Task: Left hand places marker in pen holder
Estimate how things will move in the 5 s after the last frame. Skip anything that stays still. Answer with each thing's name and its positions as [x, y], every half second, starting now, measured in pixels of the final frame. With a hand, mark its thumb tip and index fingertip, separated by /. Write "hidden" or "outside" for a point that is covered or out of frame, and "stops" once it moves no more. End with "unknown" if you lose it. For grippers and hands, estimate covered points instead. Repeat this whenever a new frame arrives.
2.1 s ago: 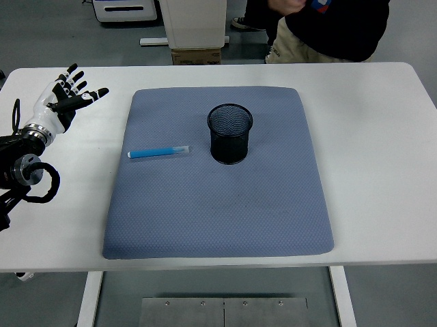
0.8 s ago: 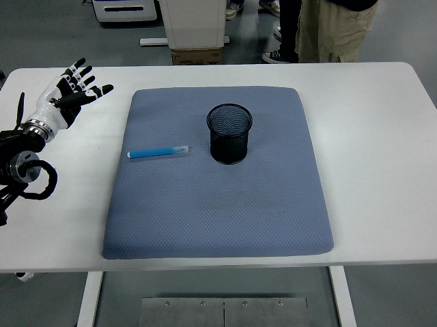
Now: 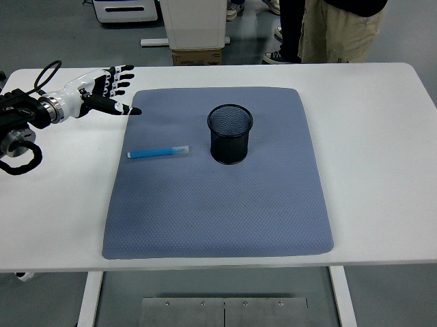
white and black robot hand: [141, 112]/[133, 67] [149, 133]/[156, 84] [153, 153]/[175, 105] [150, 163]/[180, 118] [146, 159]/[178, 115] [141, 151]/[175, 107] [129, 151]/[167, 108] [122, 155]/[159, 112] [135, 172]/[167, 128] [148, 178]/[179, 134] [161, 177]/[189, 138]

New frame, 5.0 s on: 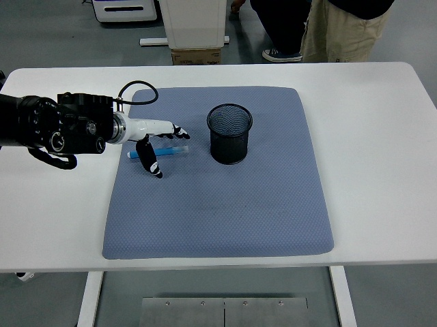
blue marker: [158, 152] [158, 152] [157, 153] [157, 154] [157, 154] [156, 155] [156, 156] [156, 156] [156, 156] [156, 156] [154, 141]
white and black robot hand: [161, 177]/[189, 138] [167, 171]/[191, 144] [168, 169]/[189, 148] [166, 167]/[185, 150] [164, 165]/[180, 152] [160, 162]/[173, 154] [162, 163]/[174, 155] [163, 161]/[174, 155] [162, 161]/[173, 155] [162, 160]/[173, 155] [161, 145]/[171, 140]

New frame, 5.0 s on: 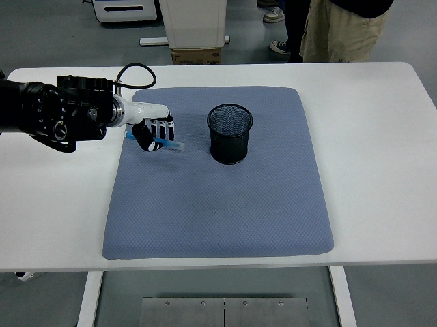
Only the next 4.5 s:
blue marker: [154, 141] [163, 111] [195, 90] [235, 98] [252, 102] [245, 118] [228, 137] [231, 133] stops
white and black robot hand: [161, 145]/[171, 140] [170, 115]/[181, 109] [202, 95]/[212, 87] [241, 101]/[251, 91] [258, 104]/[267, 93] [261, 112]/[271, 81] [246, 115]/[253, 56] [205, 90]/[197, 38] [147, 79]/[123, 38] [109, 88]/[81, 52]

